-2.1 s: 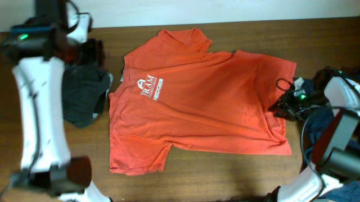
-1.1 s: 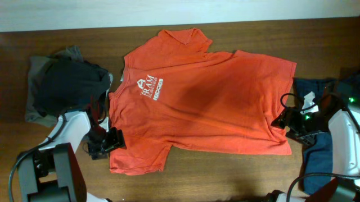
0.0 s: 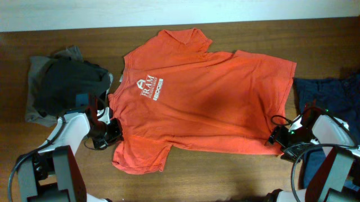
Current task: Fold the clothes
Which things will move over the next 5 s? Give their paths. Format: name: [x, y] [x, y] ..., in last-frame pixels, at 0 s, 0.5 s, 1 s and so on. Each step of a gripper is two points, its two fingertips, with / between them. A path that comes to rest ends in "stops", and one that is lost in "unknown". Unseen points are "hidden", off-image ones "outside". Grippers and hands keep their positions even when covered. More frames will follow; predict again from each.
orange t-shirt: [195, 102] [195, 102] [201, 97] [201, 95] [200, 94] stops
robot's left gripper: [123, 140]/[123, 140] [122, 139]/[122, 139] [111, 121]/[111, 121] [107, 119]/[107, 119] stops
robot's right gripper: [266, 145]/[281, 157] [275, 153]/[275, 153] [282, 137]/[282, 137] [273, 116]/[284, 124] [271, 140]/[282, 147] [267, 136]/[279, 145] [274, 128]/[279, 131] [276, 117]/[286, 122] [269, 132]/[269, 132] [261, 108]/[261, 108] [279, 89]/[279, 89]

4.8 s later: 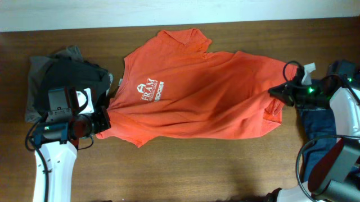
orange t-shirt: [199, 93] [199, 91] [195, 101] [196, 97] [196, 97] [196, 97] [195, 97] [196, 94] stops
robot's left gripper: [106, 119]/[106, 119] [106, 121]/[106, 121] [106, 128]/[106, 128] [113, 115]/[113, 115] [110, 125]/[119, 124] [134, 141]/[145, 142] [138, 148]/[138, 148] [134, 115]/[134, 115] [128, 103]/[128, 103] stops
robot's right gripper: [270, 90]/[270, 90] [279, 100]/[279, 100] [280, 131]/[280, 131] [273, 114]/[274, 115] [264, 108]/[272, 116] [264, 109]/[272, 117] [264, 109]/[272, 117] [267, 111]/[276, 119] [266, 120]/[275, 129] [264, 116]/[272, 123] [260, 123]/[262, 125]

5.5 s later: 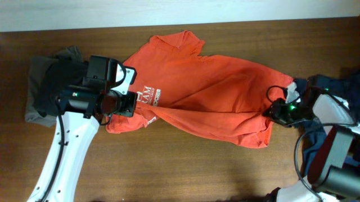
orange t-shirt: [197, 91] [196, 91] [196, 91] [197, 91] [200, 92] [203, 93] [206, 94] [207, 97] [206, 99] [227, 86] [215, 107]
robot's left gripper: [128, 102]/[128, 102] [128, 102]/[128, 102] [128, 102]/[128, 102] [122, 101]/[122, 101] [118, 106]/[118, 106] [118, 115]/[118, 115] [130, 118]/[130, 118] [136, 118]/[136, 118] [156, 131]/[156, 131] [144, 78]/[144, 78] [45, 57]/[45, 57]
robot's right gripper: [263, 114]/[270, 118] [257, 120]/[263, 123] [261, 131]/[262, 131] [297, 126]/[297, 126] [281, 130]/[281, 130] [291, 132]/[291, 132] [328, 119]/[328, 119] [315, 107]/[316, 108] [326, 111]/[326, 111] [331, 77]/[331, 78] outside

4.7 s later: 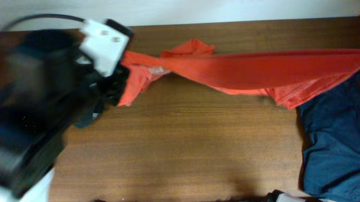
orange t-shirt: [247, 73] [194, 130] [217, 90] [188, 95] [204, 112] [193, 118] [188, 118] [188, 118] [190, 117] [198, 110] [198, 111]
robot's left gripper: [119, 56]/[119, 56] [53, 55]/[53, 55] [114, 22]/[114, 22] [57, 51]/[57, 51] [90, 18]/[90, 18] [127, 26]/[149, 36] [67, 16]/[105, 27] [71, 19]/[108, 31] [72, 21]/[108, 32] [80, 32]/[114, 42] [90, 60]/[120, 63]
robot's right gripper: outside outside [349, 38]/[349, 38] outside [340, 38]/[341, 39] [286, 39]/[297, 46] [279, 54]/[289, 59] [259, 79]/[267, 82] [262, 71]/[262, 71] [283, 39]/[288, 43] [303, 46]/[312, 55]

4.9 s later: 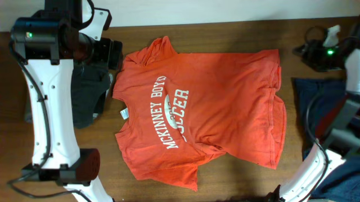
orange t-shirt: [198, 111] [198, 111] [198, 108] [195, 105] [192, 104] [192, 102] [192, 100] [192, 96] stops
robot's left gripper: [91, 55]/[121, 59] [129, 136]/[135, 135] [143, 152]/[143, 152] [113, 118]/[113, 118] [112, 120]/[112, 120] [112, 120]/[112, 120] [111, 121]/[111, 121] stops
robot's right gripper: [293, 50]/[301, 58] [310, 42]/[320, 52] [285, 56]/[299, 66] [257, 109]/[269, 116] [249, 123]/[258, 127] [252, 127]/[252, 127] [276, 110]/[276, 110] [278, 107]/[285, 113] [263, 119]/[264, 119] [295, 95]/[296, 95] [290, 91]/[300, 96]

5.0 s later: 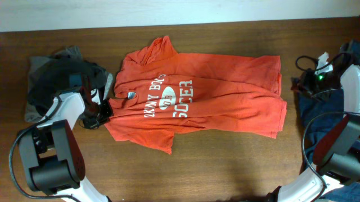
robot's left gripper: [109, 121]/[109, 121] [109, 120]/[109, 120] [109, 120]/[109, 120] [109, 120]/[109, 120] [109, 120]/[109, 120] [109, 120]/[109, 120] [109, 120]/[109, 120] [125, 109]/[133, 110] [171, 133]/[180, 146] [155, 138]/[155, 138] [127, 106]/[128, 106]
robot's right gripper: [291, 89]/[300, 94] [279, 108]/[283, 111] [279, 78]/[279, 78] [278, 77]/[285, 83] [269, 104]/[277, 108] [294, 100]/[294, 100] [297, 81]/[297, 81] [294, 81]/[294, 81] [293, 84]/[293, 84] [292, 85]/[292, 85] [272, 89]/[273, 89]

